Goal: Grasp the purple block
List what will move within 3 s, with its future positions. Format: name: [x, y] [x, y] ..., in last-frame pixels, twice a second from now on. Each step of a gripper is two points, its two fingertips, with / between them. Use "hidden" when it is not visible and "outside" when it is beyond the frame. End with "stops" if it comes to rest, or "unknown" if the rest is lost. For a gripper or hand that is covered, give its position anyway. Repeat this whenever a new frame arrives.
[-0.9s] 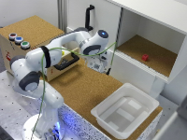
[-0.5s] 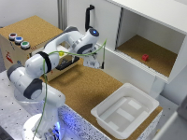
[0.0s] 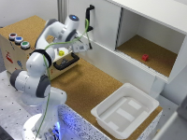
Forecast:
gripper: [70, 48]/[60, 50] [55, 41]/[47, 46] [52, 42]/[45, 48] [54, 45]/[47, 50] [56, 48]/[49, 53] [56, 49]/[49, 54] [54, 50]/[51, 52]

